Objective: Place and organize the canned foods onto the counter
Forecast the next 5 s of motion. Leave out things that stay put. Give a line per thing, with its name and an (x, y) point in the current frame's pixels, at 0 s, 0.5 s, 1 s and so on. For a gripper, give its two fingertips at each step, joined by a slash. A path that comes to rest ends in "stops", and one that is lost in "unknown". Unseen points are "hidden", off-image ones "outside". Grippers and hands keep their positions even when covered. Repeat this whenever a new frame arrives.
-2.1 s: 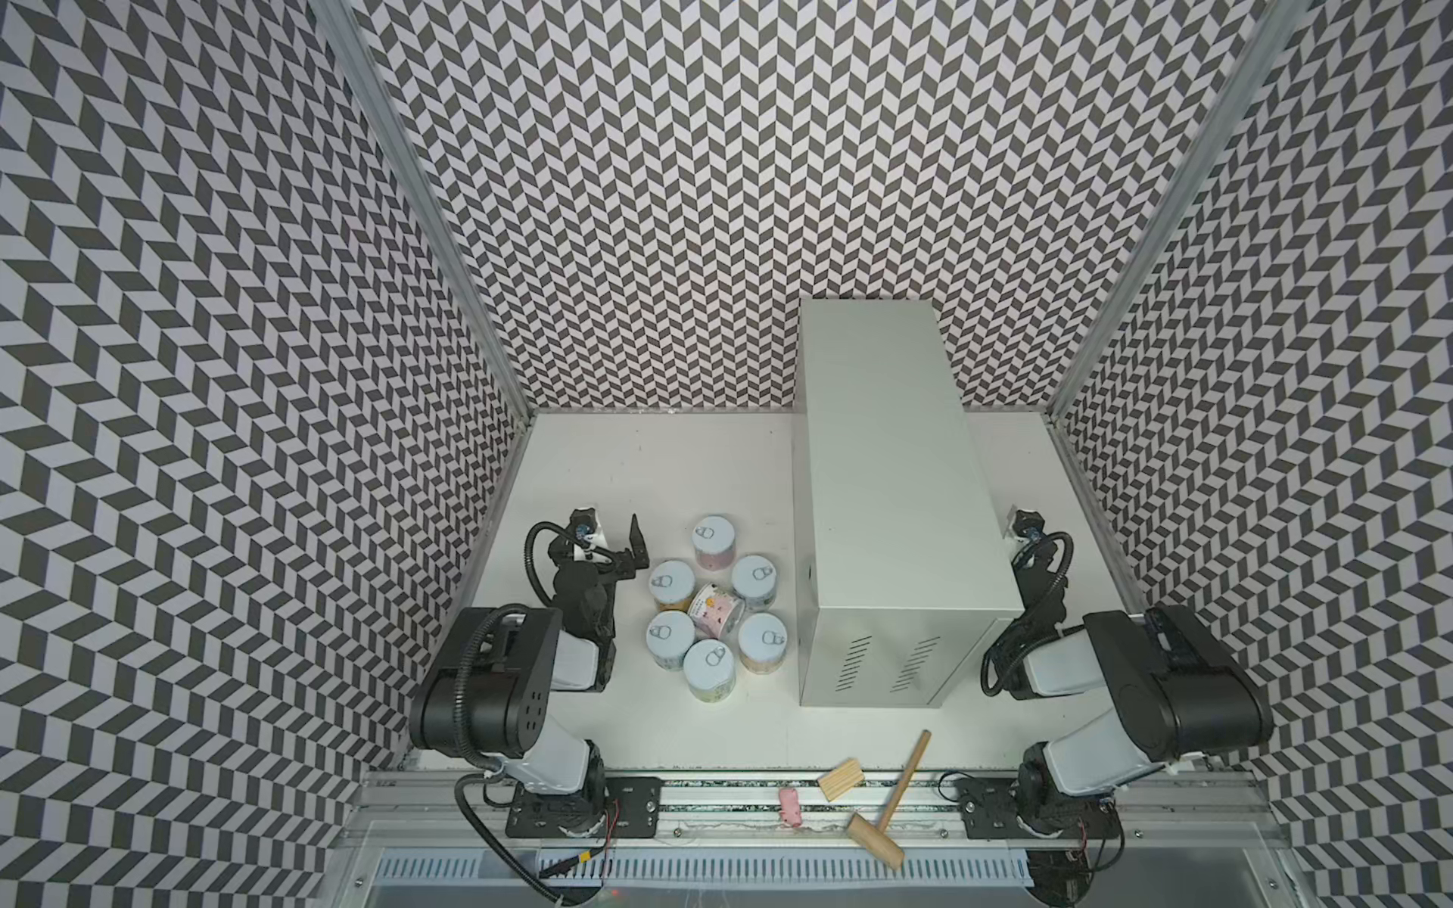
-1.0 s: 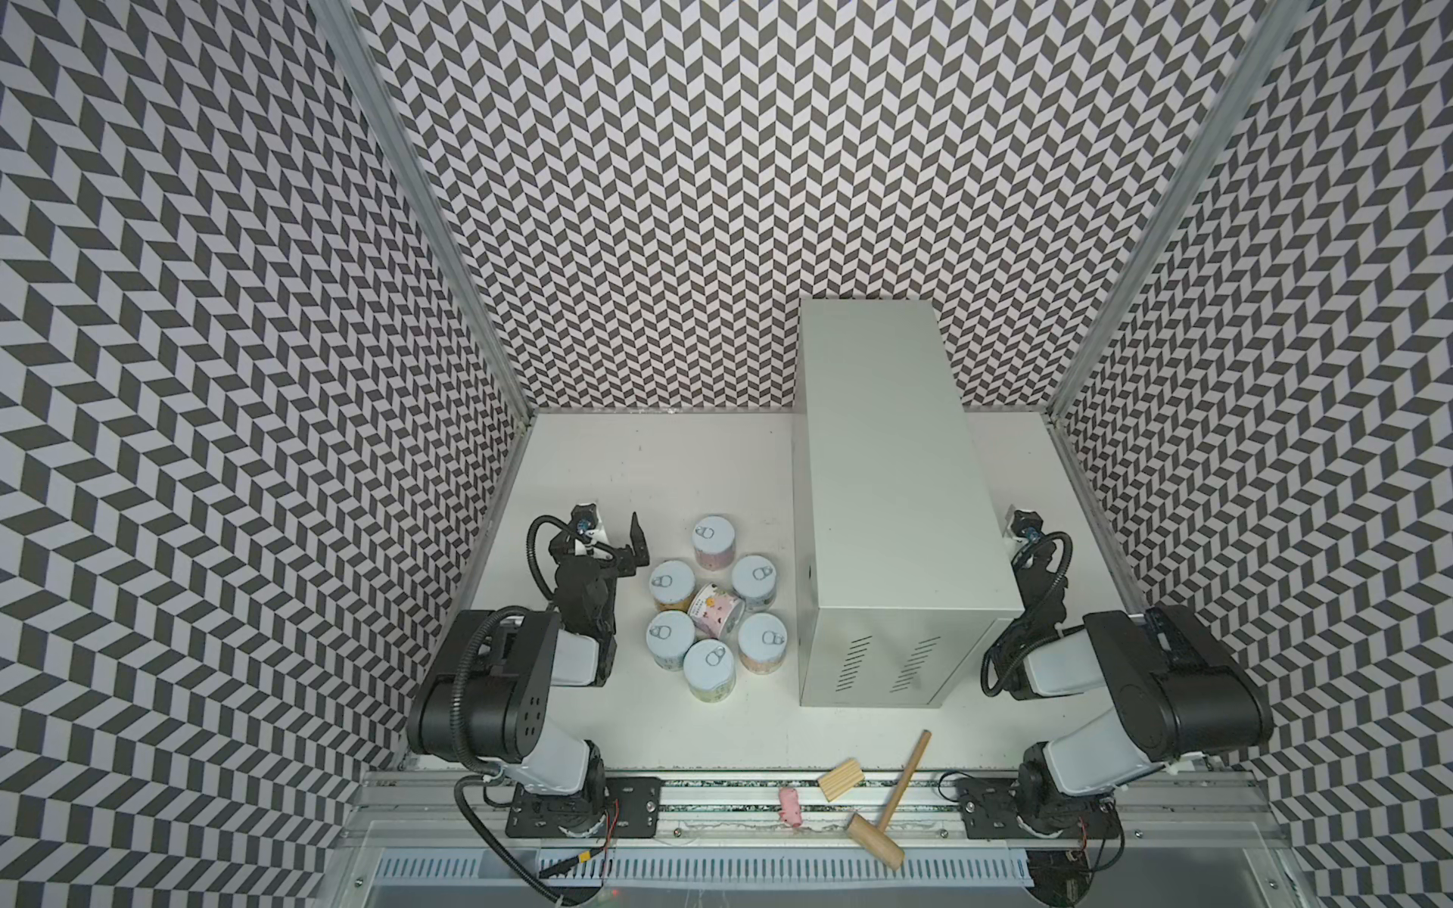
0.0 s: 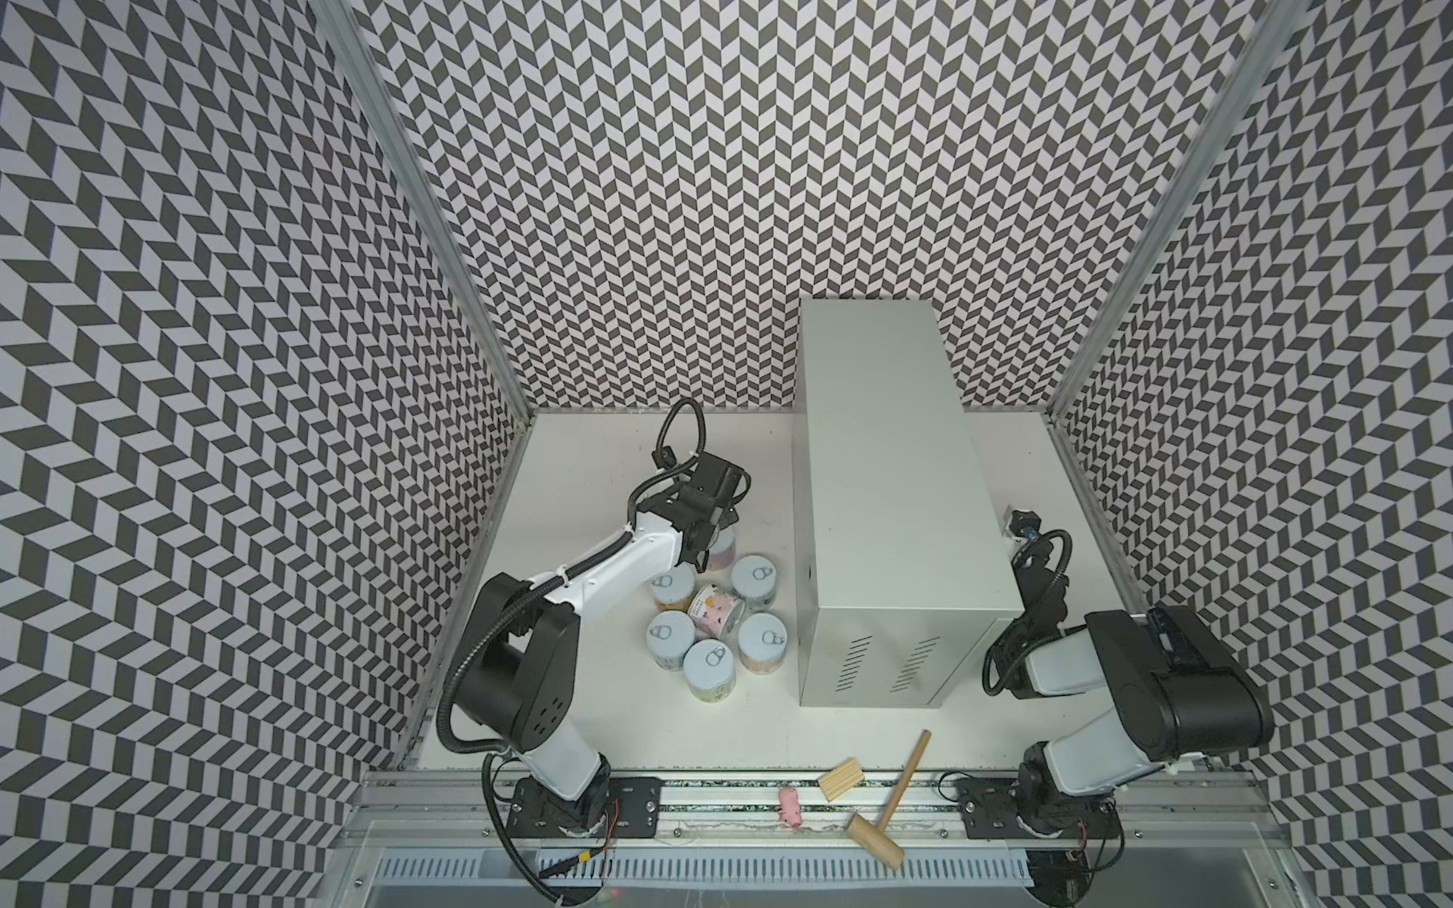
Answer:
pink can: (715, 540) (715, 540) (715, 540) (713, 540) (709, 538) hidden (722, 372) (749, 397) (793, 439) (797, 458) (797, 469)
robot's left gripper: (657, 524)/(710, 501) (682, 506)/(737, 498) (683, 529)/(736, 529) (684, 536)/(733, 538) (684, 539)/(723, 542) (651, 480)/(694, 478) (656, 389)/(706, 390) (752, 389)/(801, 404) (765, 423)/(808, 454) (771, 443)/(811, 480) (774, 453)/(813, 493)
robot's right gripper: (958, 516)/(1016, 518) (998, 380)/(1064, 388) (984, 394)/(1055, 386) (899, 429)/(961, 389) (771, 532)/(820, 463) (784, 512)/(843, 449) (912, 457)/(999, 421) (908, 522)/(980, 473) (835, 542)/(889, 472) (780, 559)/(826, 479) (778, 524)/(835, 450)

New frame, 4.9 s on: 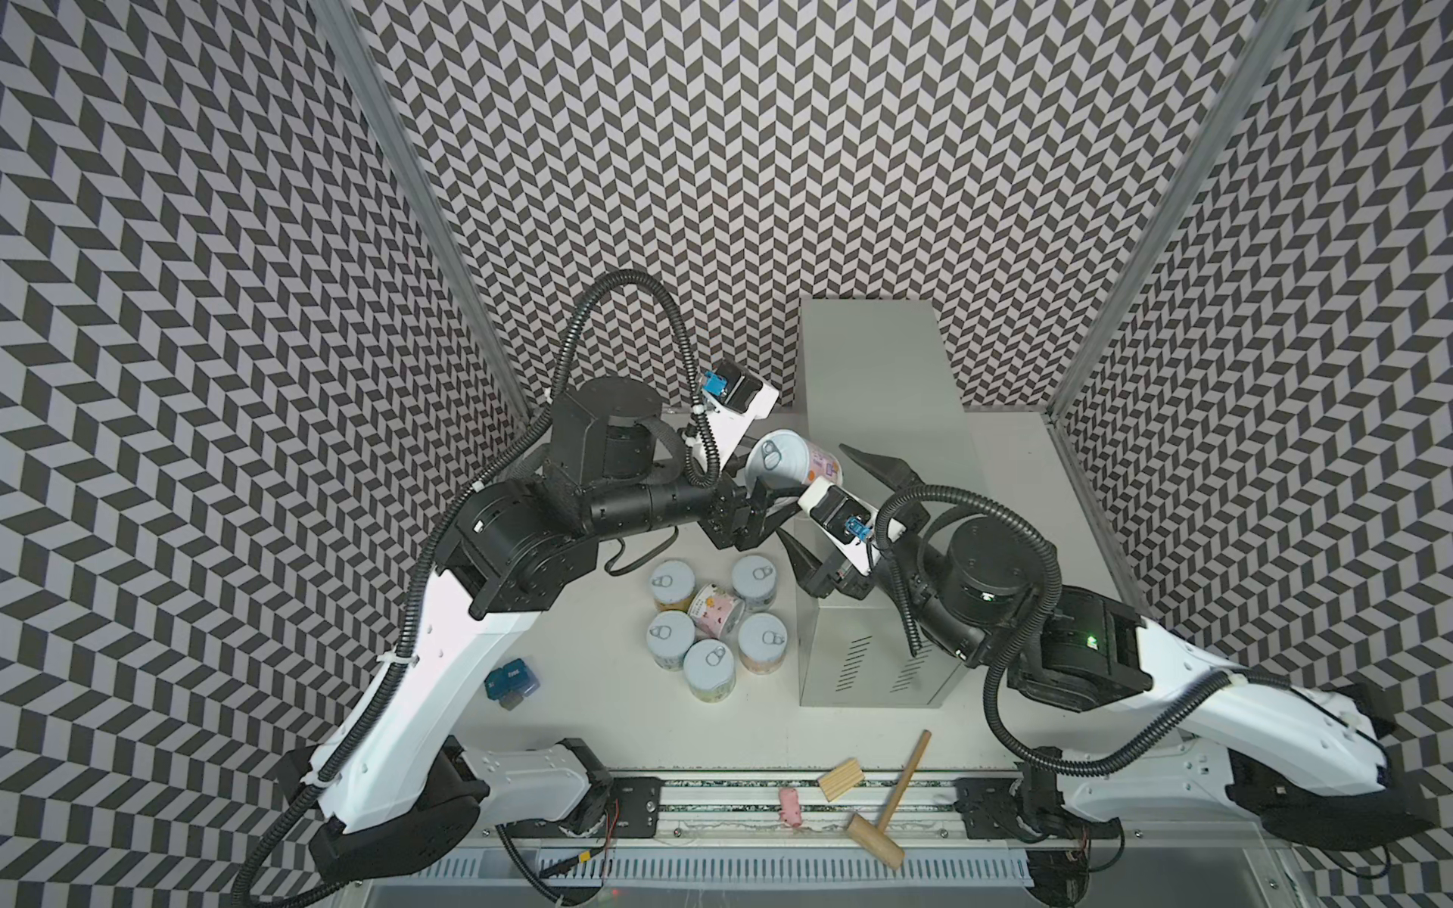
pink can: (797, 468) (800, 474) (815, 461) (897, 408) (921, 374) (901, 354) (904, 356) (899, 345) (907, 325) stops
robot's left gripper: (772, 451)/(811, 491) (782, 459)/(819, 501) (776, 443)/(830, 499) (745, 406)/(811, 460) (762, 444)/(818, 504) (766, 467)/(816, 535) stops
robot's right gripper: (781, 525)/(838, 452) (772, 508)/(814, 453) (783, 492)/(825, 442) (877, 422)/(925, 394) (892, 383)/(930, 364) (878, 357)/(914, 338) (883, 352)/(924, 329) (884, 335)/(922, 317) (893, 311)/(931, 296) stops

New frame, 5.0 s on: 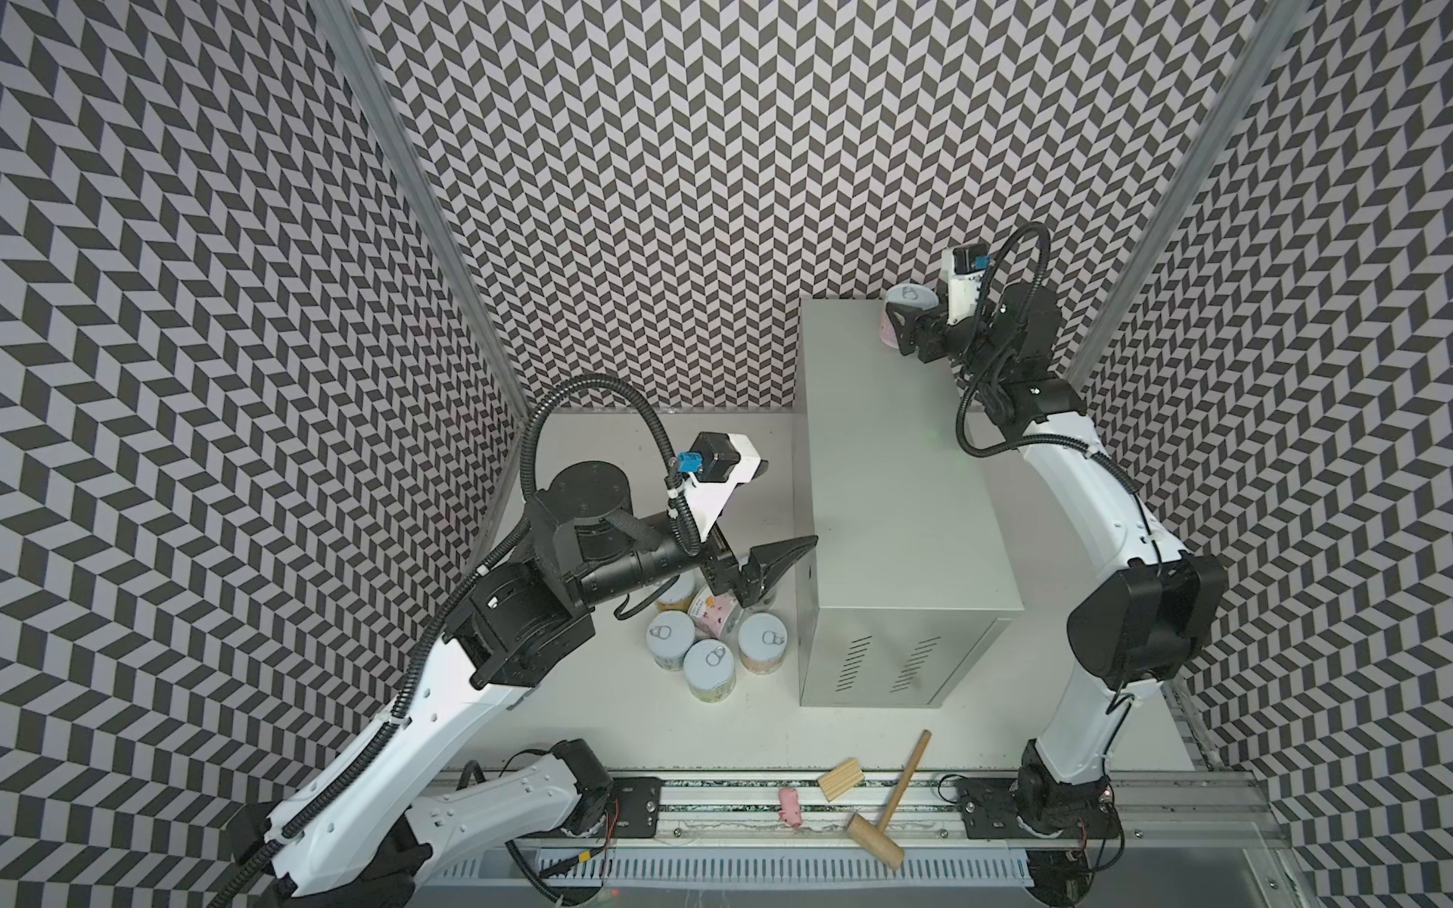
yellow can: (672, 586) (672, 586) (672, 586) (672, 586) (672, 586) (672, 586) (672, 586) (672, 586) (661, 573) (654, 524) (695, 502)
robot's left gripper: (769, 467)/(816, 538) (765, 462)/(817, 525) (712, 457)/(777, 483) (617, 535)/(678, 521) (624, 558)/(682, 542) (635, 577)/(691, 562) (639, 586)/(692, 572) (643, 586)/(688, 574) (633, 571)/(675, 560) (629, 511)/(674, 506) (666, 484)/(711, 493)
robot's right gripper: (890, 302)/(935, 286) (928, 291)/(989, 270) (887, 416)/(943, 378) (824, 523)/(863, 460) (759, 606)/(793, 524) (751, 631)/(778, 544) (751, 647)/(774, 560) (752, 650)/(774, 564) (744, 646)/(768, 560) (748, 651)/(770, 563) (736, 639)/(764, 552)

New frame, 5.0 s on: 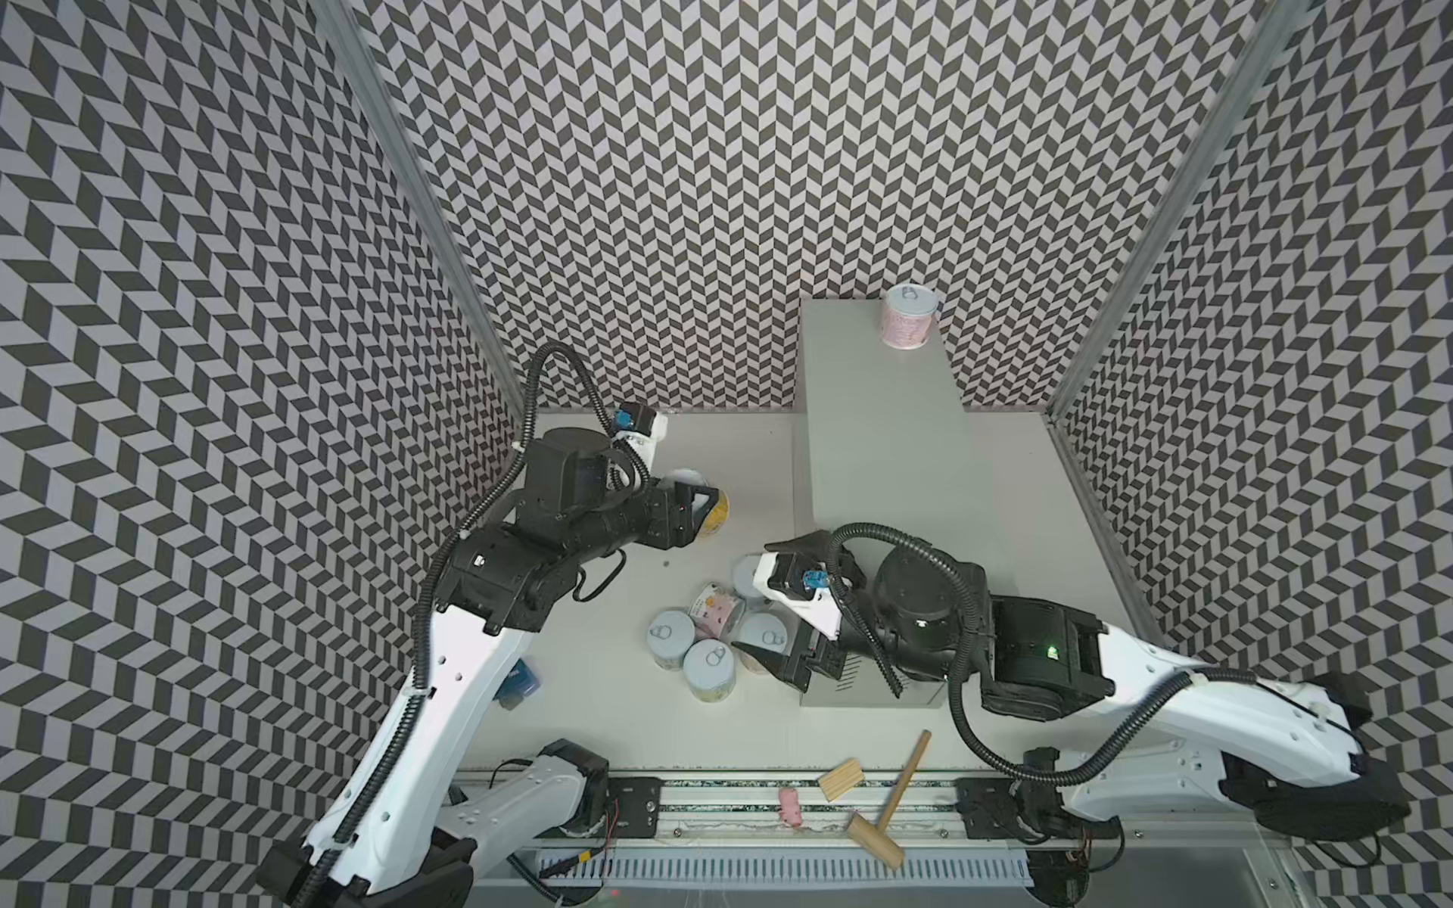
yellow can: (695, 502) (708, 513) (712, 515) (715, 517) (730, 511) (760, 500) (794, 489) (894, 463) (888, 474) stops
robot's left gripper: (666, 484)/(711, 493) (685, 489)/(727, 506) (690, 490)/(731, 507) (697, 489)/(736, 508) (699, 486)/(738, 505) (674, 427)/(733, 459) (692, 423)/(749, 454) (750, 441)/(800, 482) (793, 434)/(851, 471) (813, 435)/(871, 478) (854, 458)/(913, 510)
robot's right gripper: (736, 639)/(764, 552) (741, 609)/(779, 527) (695, 589)/(736, 516) (687, 556)/(735, 490) (695, 535)/(732, 488) (708, 537)/(744, 491) (781, 505)/(821, 465) (870, 474)/(914, 450) (859, 488)/(906, 460) (904, 487)/(962, 447) (973, 493)/(1039, 466)

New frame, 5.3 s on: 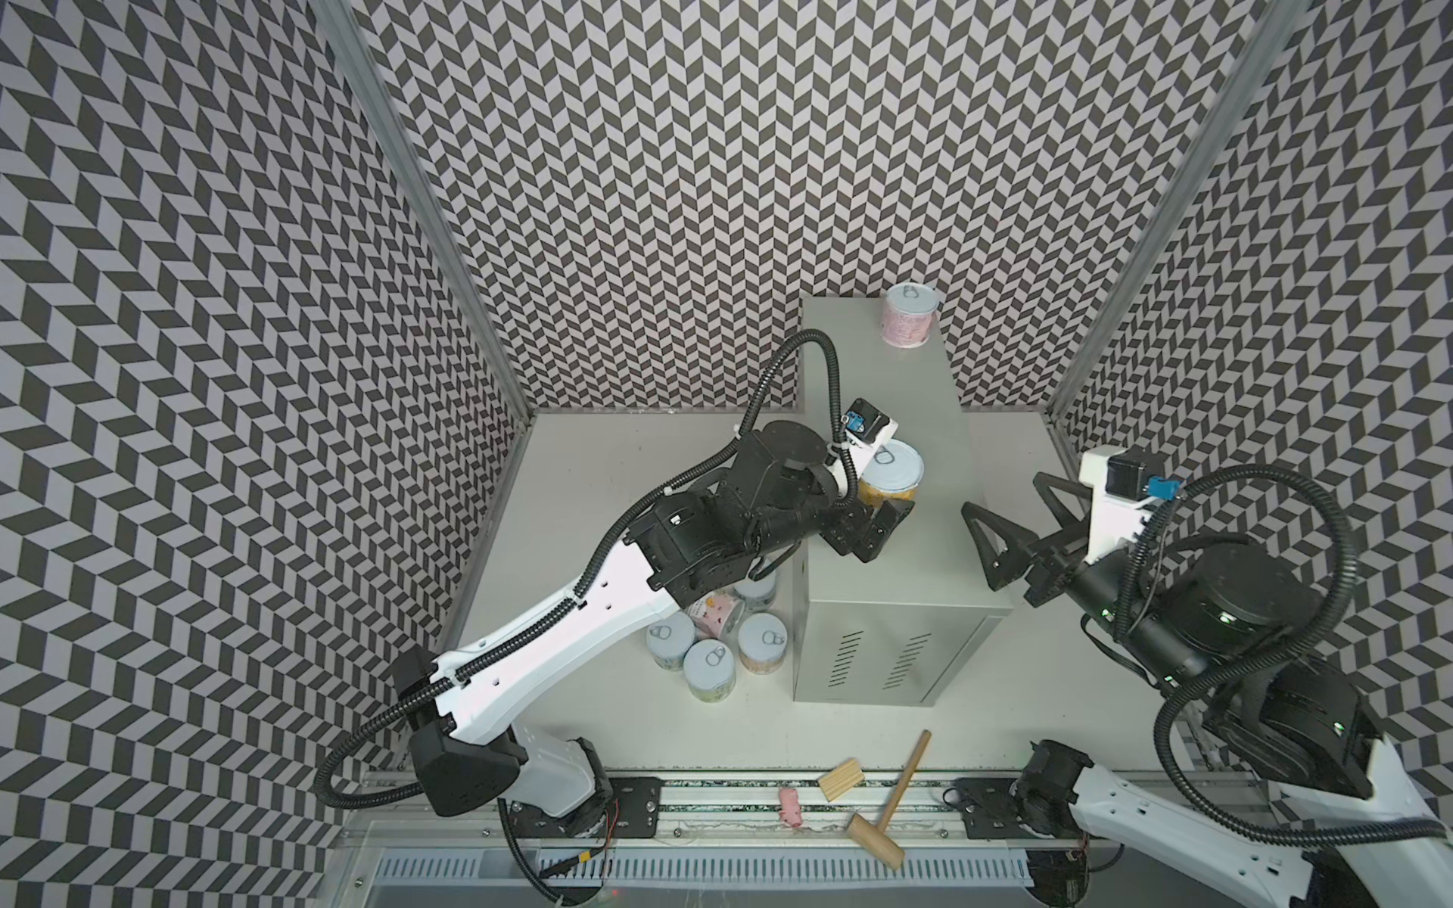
yellow can: (888, 474) (891, 474) (894, 465) (879, 408) (848, 353) (835, 335) (847, 331) stops
robot's left gripper: (855, 457)/(910, 504) (866, 442)/(919, 488) (876, 435)/(921, 474) (854, 386)/(897, 419) (826, 321)/(868, 349) (819, 310)/(858, 337) (831, 303)/(871, 332) (829, 300)/(879, 338) (814, 309)/(863, 353) (815, 321)/(853, 353) (819, 316)/(854, 345)
robot's right gripper: (964, 503)/(1030, 475) (946, 518)/(1008, 487) (940, 531)/(999, 494) (940, 541)/(999, 499) (940, 541)/(999, 499) (934, 540)/(993, 499) (932, 538)/(991, 498) (936, 538)/(996, 499) (947, 532)/(1008, 493) stops

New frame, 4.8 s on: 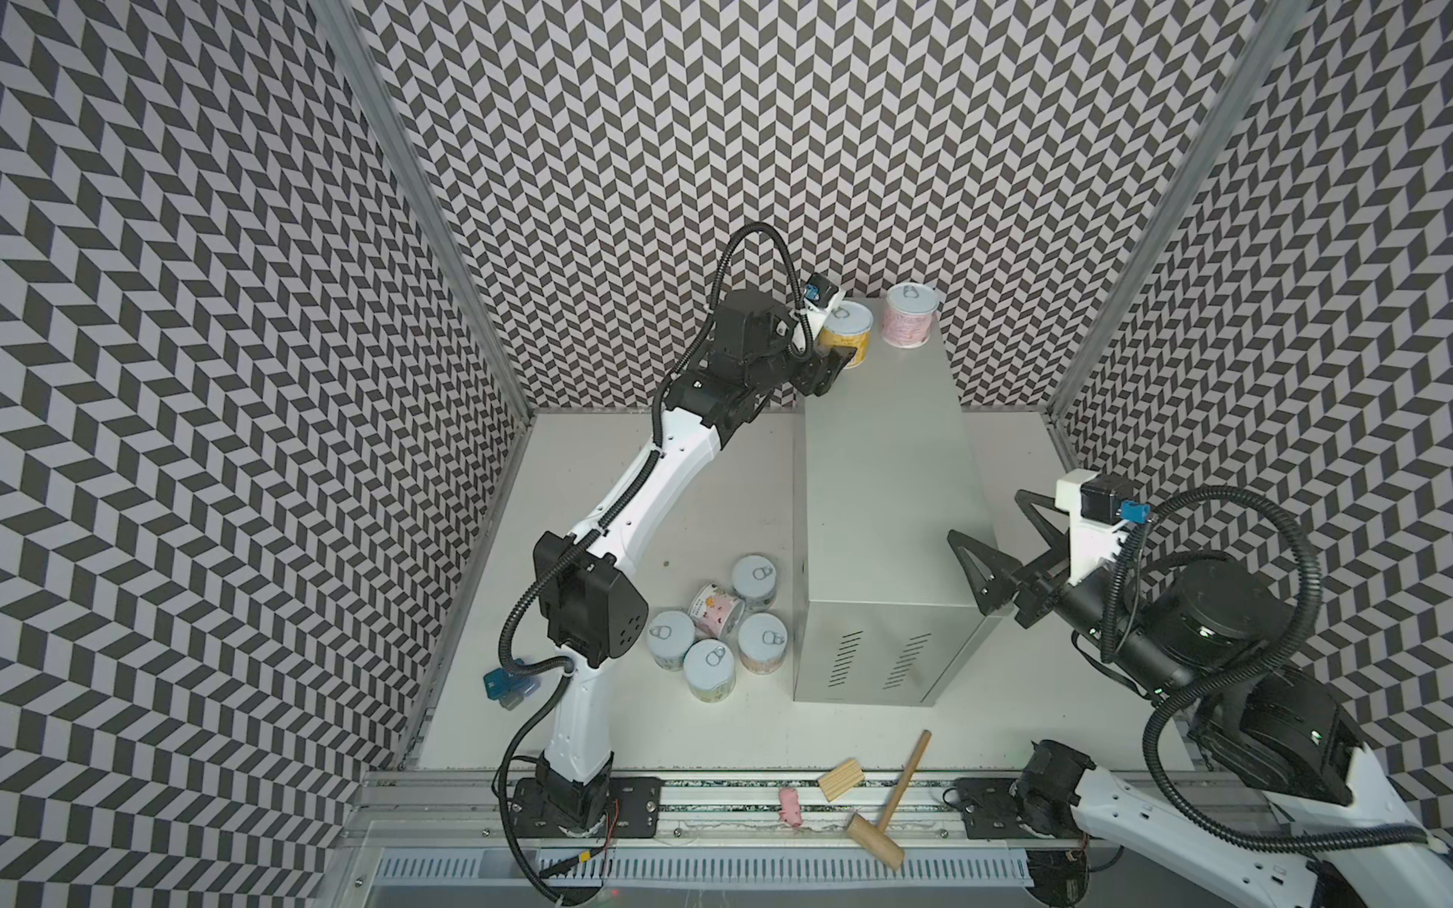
robot's left gripper: (817, 319)/(852, 348) (820, 314)/(851, 338) (822, 309)/(853, 332) (809, 303)/(858, 338) (750, 322)/(811, 351) (667, 454)/(732, 450) (646, 595)/(704, 579) (648, 634)/(705, 615) (650, 652)/(703, 634) (644, 648)/(691, 629) (641, 645)/(684, 626)
robot's right gripper: (950, 530)/(1011, 493) (951, 528)/(1013, 493) (951, 528)/(1013, 493) (950, 529)/(1012, 493) (926, 519)/(986, 478) (812, 552)/(854, 486) (734, 640)/(763, 553) (747, 654)/(774, 567) stops

